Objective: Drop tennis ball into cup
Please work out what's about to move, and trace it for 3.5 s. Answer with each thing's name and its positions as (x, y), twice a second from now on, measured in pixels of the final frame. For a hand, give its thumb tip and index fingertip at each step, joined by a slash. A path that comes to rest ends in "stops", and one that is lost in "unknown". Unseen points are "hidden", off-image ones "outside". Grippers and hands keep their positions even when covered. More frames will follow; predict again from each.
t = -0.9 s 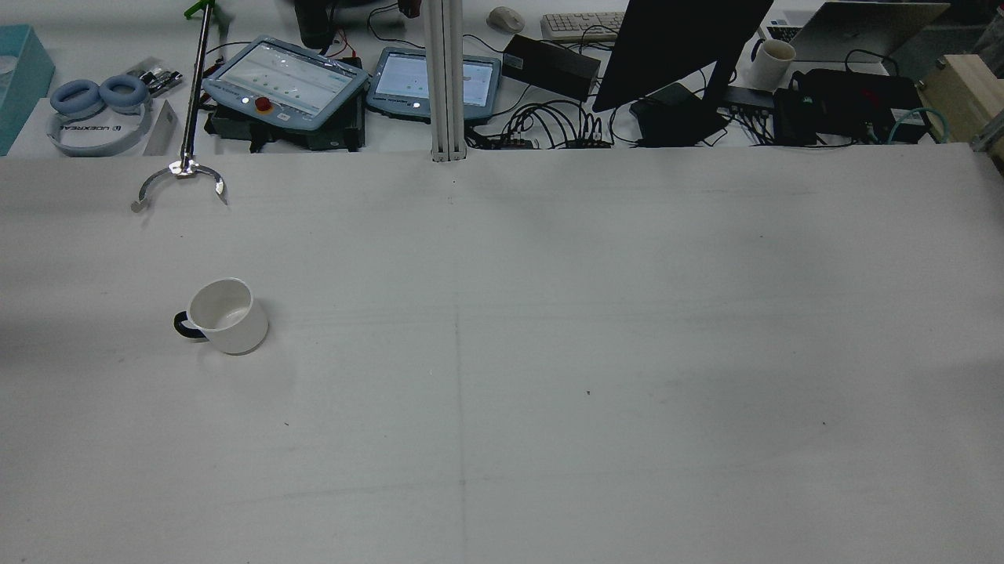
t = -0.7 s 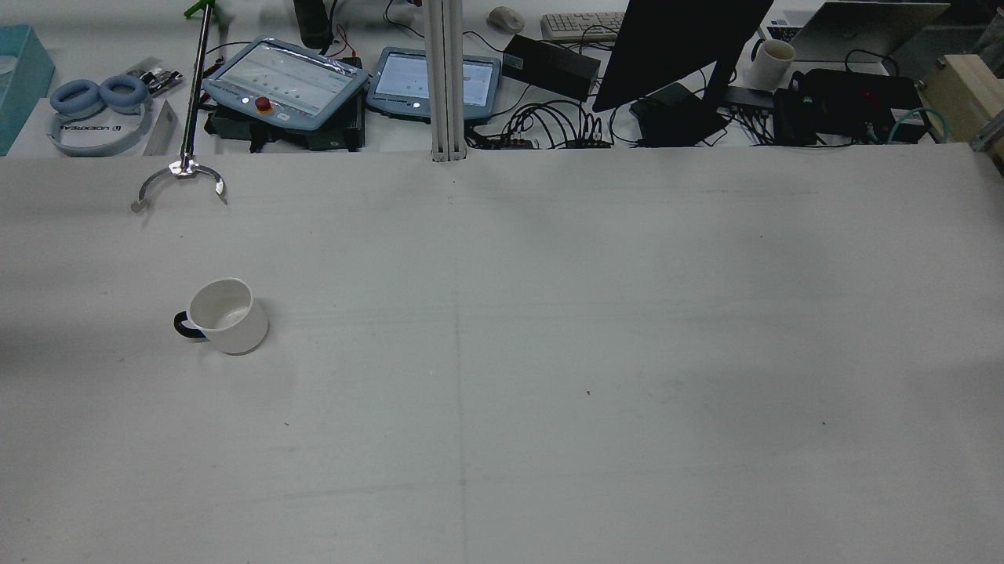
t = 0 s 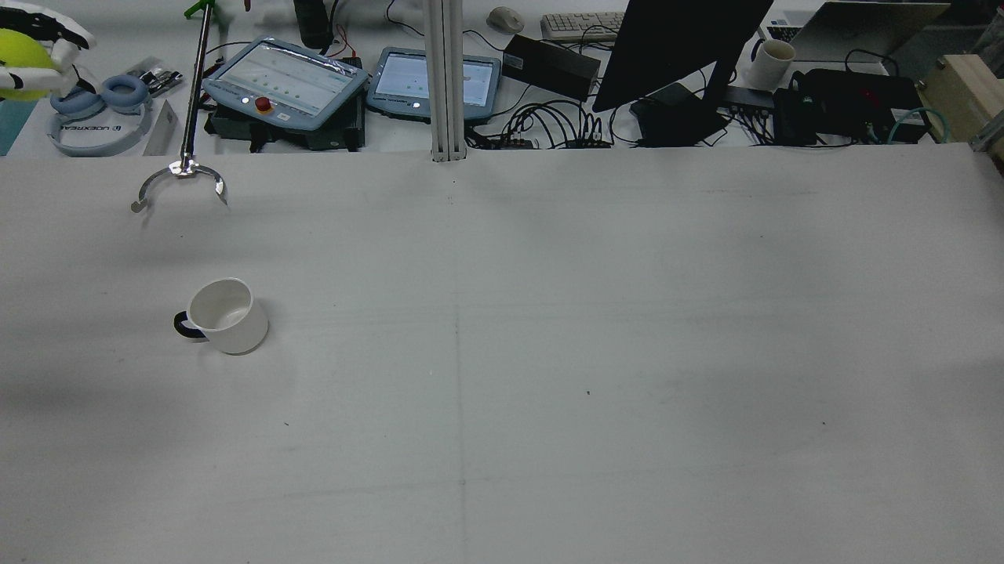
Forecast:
yellow tennis ball: (16, 66) (140, 214) (167, 248) (173, 241) (181, 236) (194, 252) (211, 286) (226, 316)
robot hand: (64, 80)/(96, 42) (178, 228)/(223, 194) (203, 261)/(250, 229) (209, 251)/(256, 218) (217, 248)/(259, 199) (219, 243)/(254, 166) (209, 211)/(244, 128) (201, 183)/(235, 96)

